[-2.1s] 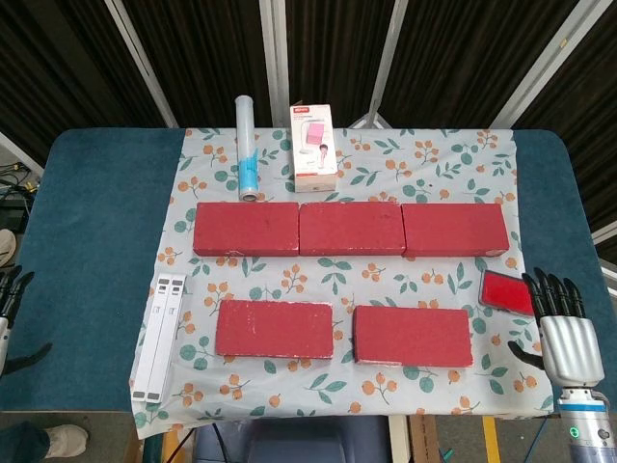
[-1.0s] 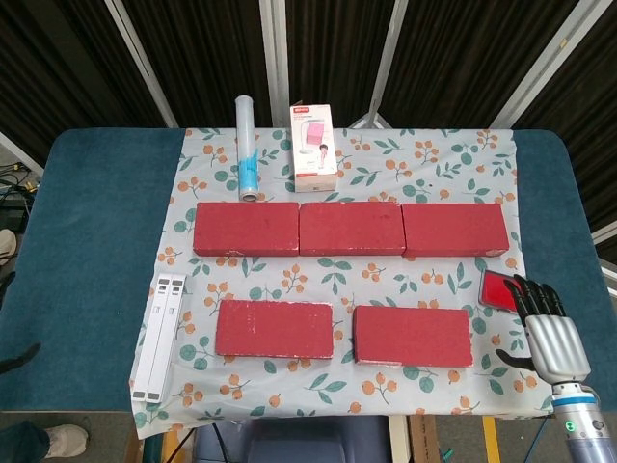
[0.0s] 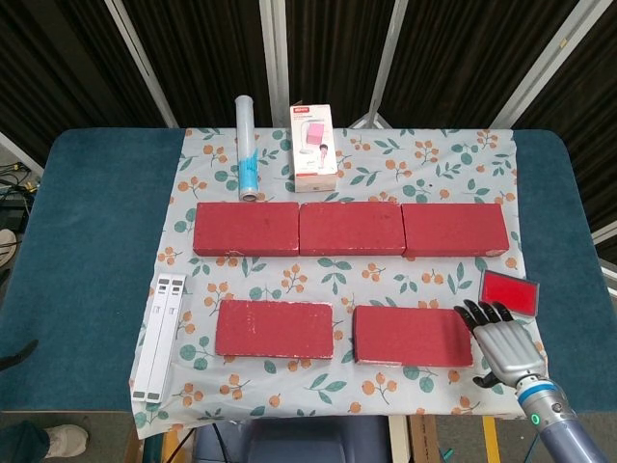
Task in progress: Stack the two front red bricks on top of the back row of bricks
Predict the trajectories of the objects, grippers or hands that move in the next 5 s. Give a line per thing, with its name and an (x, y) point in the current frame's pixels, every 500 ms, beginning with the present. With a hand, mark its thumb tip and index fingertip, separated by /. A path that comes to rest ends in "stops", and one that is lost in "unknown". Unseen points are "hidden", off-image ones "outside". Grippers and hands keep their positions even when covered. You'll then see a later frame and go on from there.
red brick: (413, 336) (413, 336) (413, 336) (413, 336) (413, 336) (412, 335) (411, 334) (410, 332) (416, 318) (419, 285) (405, 254)
left robot hand: (37, 341)/(10, 270) (36, 340)/(8, 269) (35, 338)/(7, 267) (34, 338)/(6, 266) (34, 338)/(6, 266) (35, 337)/(6, 266) (34, 336)/(5, 265) (34, 336)/(5, 265) (34, 334)/(5, 264) (34, 329)/(4, 260) (33, 323)/(1, 255)
right robot hand: (474, 379)/(455, 307) (457, 380)/(440, 309) (444, 376)/(430, 307) (429, 369)/(420, 303) (427, 369)/(419, 301) (426, 368)/(418, 302) (424, 365)/(416, 301) (423, 363)/(415, 301) (429, 349)/(420, 286) (431, 316)/(423, 252) (416, 281)/(409, 220)

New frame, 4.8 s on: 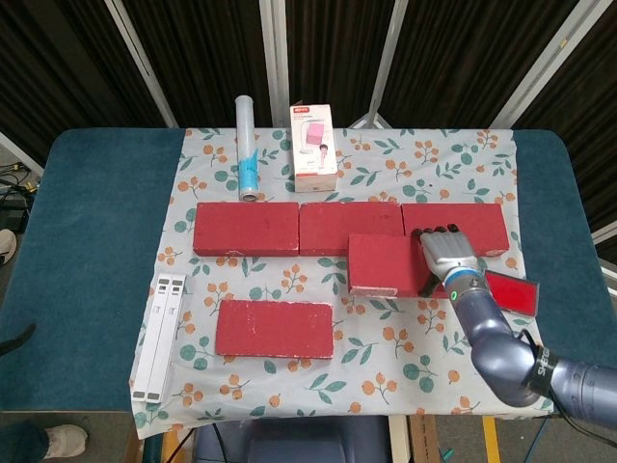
red brick: (410, 266) (398, 235) (391, 218) (398, 216) (396, 218) (390, 220) stops
right robot hand: (421, 294)/(414, 232) (409, 260)/(401, 201) (402, 243)/(393, 185) (408, 240)/(401, 184) (406, 241)/(399, 186) (399, 243)/(393, 189) (397, 242)/(392, 188) (397, 242)/(390, 187) (396, 242)/(389, 185) (395, 242)/(386, 181) (419, 259)/(412, 191)

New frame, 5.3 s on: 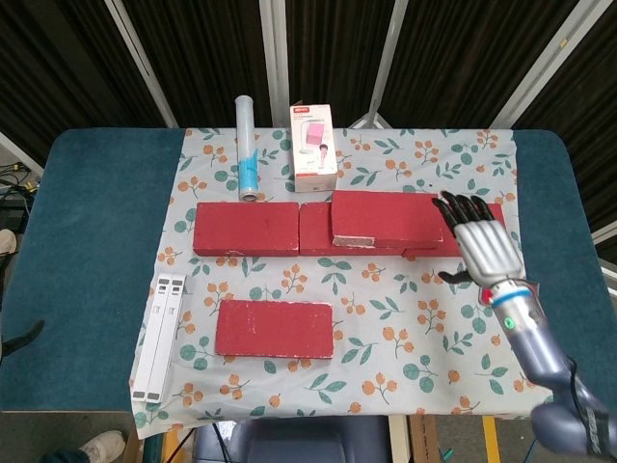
left robot hand: (42, 322)/(11, 255) (56, 323)/(23, 255) (118, 333)/(114, 259) (163, 337)/(186, 265) (204, 346)/(236, 279) (230, 362)/(260, 295) (242, 362)/(270, 295) (252, 357)/(278, 290) (253, 358)/(279, 291) (254, 361)/(281, 296) (255, 361)/(281, 297)
right robot hand: (440, 274)/(433, 200) (488, 354)/(503, 283) (504, 352)/(523, 282) (511, 361)/(531, 291) (512, 364)/(532, 294) (513, 361)/(537, 292) (516, 360)/(541, 290) stops

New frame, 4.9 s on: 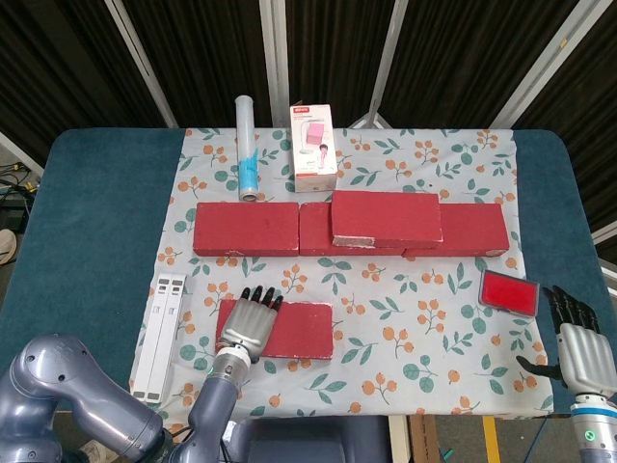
red brick: (274, 329) (274, 329) (273, 330) (271, 319) (272, 299) (269, 266) (257, 231) (254, 209) (256, 209) (263, 214) (270, 216)
left robot hand: (255, 361)/(281, 297) (255, 361)/(281, 297) (253, 360)/(278, 298) (249, 350)/(275, 289) (249, 332)/(274, 268) (245, 298)/(268, 234) (233, 259)/(257, 198) (231, 234)/(257, 177) (235, 233)/(260, 178) (241, 237)/(266, 182) (248, 239)/(272, 184)
right robot hand: (517, 357)/(543, 288) (517, 357)/(542, 287) (517, 356)/(543, 287) (518, 354)/(546, 286) (520, 352)/(549, 284) (524, 350)/(554, 284) (531, 348)/(563, 284) (534, 347)/(568, 284) stops

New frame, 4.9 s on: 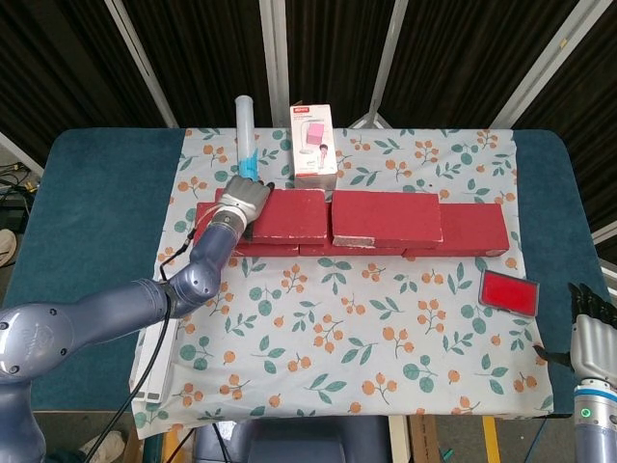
left robot hand: (248, 238)/(272, 184) (250, 240)/(274, 185) (254, 241)/(276, 186) (257, 241)/(279, 186) (259, 241)/(281, 186) (256, 241)/(279, 185) (255, 240)/(280, 184) (255, 241)/(280, 185) (255, 241)/(280, 184) (248, 235)/(269, 175) (183, 240)/(198, 185)
right robot hand: (535, 346)/(569, 284) (536, 346)/(571, 284) (538, 346)/(573, 284) (538, 345)/(575, 284) (539, 345)/(576, 284) stops

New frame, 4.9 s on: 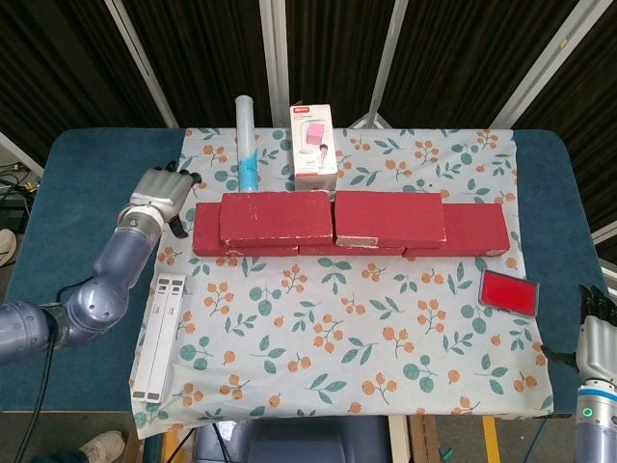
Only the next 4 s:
left robot hand: (185, 236)/(200, 180) (173, 263)/(191, 213) (186, 266)/(206, 217) (197, 269)/(218, 220) (199, 267)/(221, 220) (192, 264)/(213, 215) (150, 276)/(163, 211) (78, 320)/(70, 249) (79, 344)/(69, 275)
right robot hand: (542, 347)/(580, 286) (540, 346)/(578, 286) (540, 346)/(580, 285) (541, 345)/(580, 285) (542, 345)/(581, 285) (540, 345)/(579, 285) (531, 345)/(566, 283) (514, 342)/(541, 275) (502, 343)/(522, 274)

